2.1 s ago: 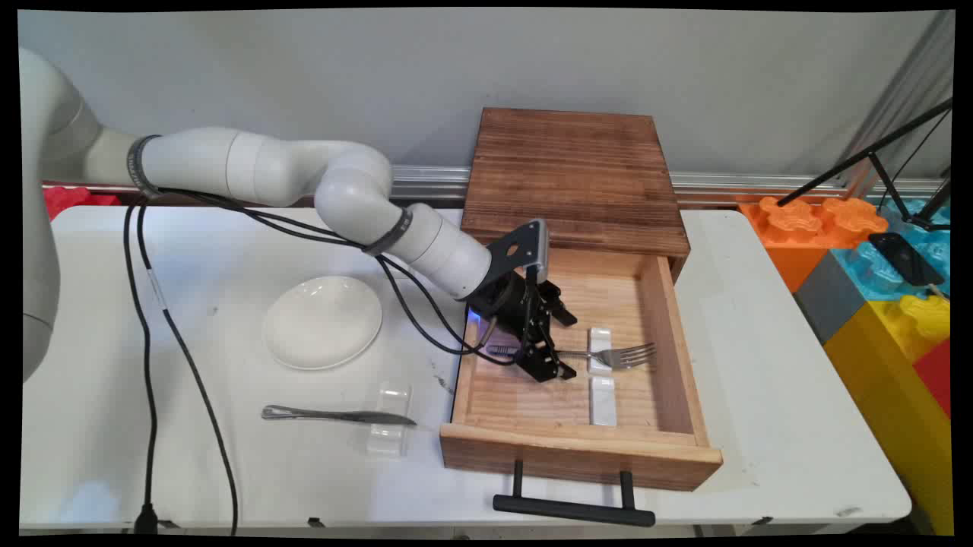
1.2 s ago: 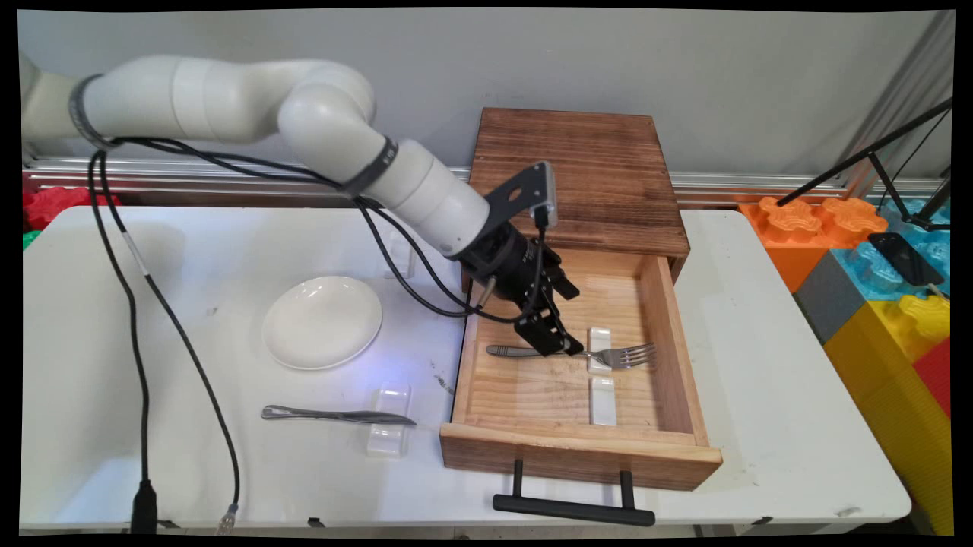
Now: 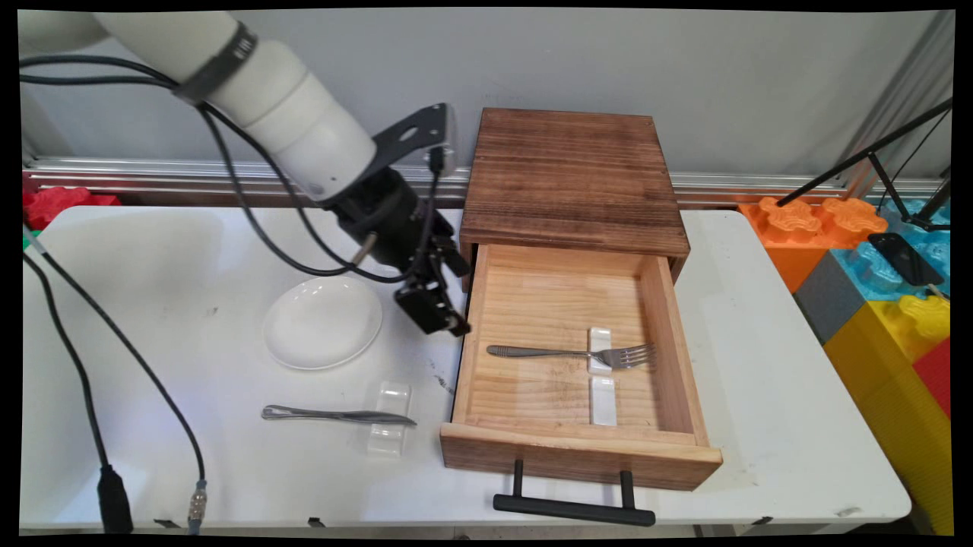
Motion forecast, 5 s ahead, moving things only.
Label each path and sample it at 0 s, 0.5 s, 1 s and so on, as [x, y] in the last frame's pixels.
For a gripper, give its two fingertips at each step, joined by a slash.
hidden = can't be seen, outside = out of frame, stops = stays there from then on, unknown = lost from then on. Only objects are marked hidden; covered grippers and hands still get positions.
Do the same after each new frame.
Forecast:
black robot gripper: [467, 330]/[465, 270] [407, 339]/[413, 278] [377, 357]/[386, 296] [354, 378]/[365, 316] [334, 400]/[346, 337] [332, 421]/[346, 358] [333, 434]/[347, 371] [335, 437]/[349, 379] [339, 434]/[350, 386] [340, 428]/[349, 392] [339, 418]/[345, 395]

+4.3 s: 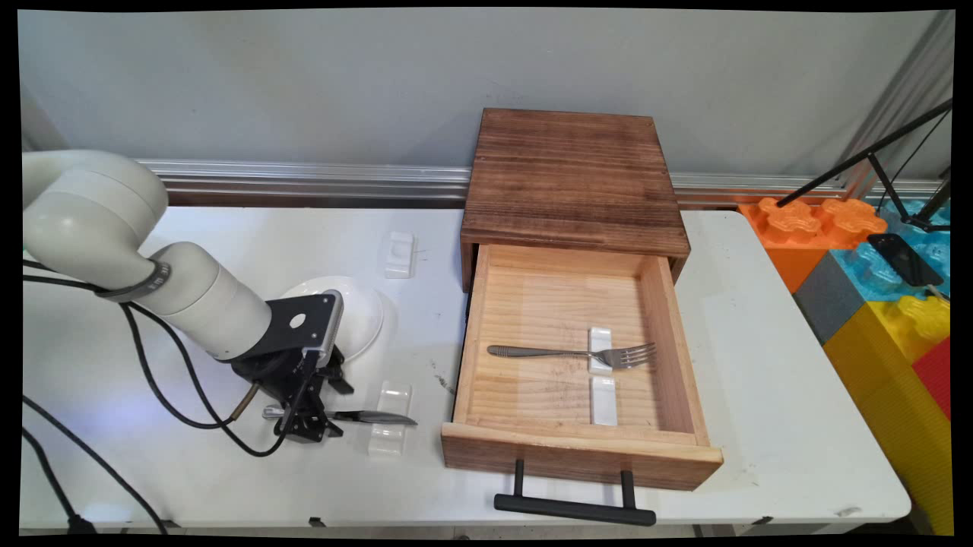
silver table knife: [339, 416] [336, 410] [333, 404] [331, 395] [329, 375] [336, 345] [355, 314] [415, 315] [482, 320] [547, 326] [580, 345]
black robot gripper: [341, 433]/[351, 391] [339, 423]/[347, 394] [338, 413]/[343, 397] [338, 401]/[341, 392] [335, 381]/[338, 372] [342, 352]/[344, 342] [361, 322]/[362, 310] [420, 323]/[421, 310] [486, 329]/[485, 316] [550, 336]/[548, 322] [580, 355]/[578, 342]

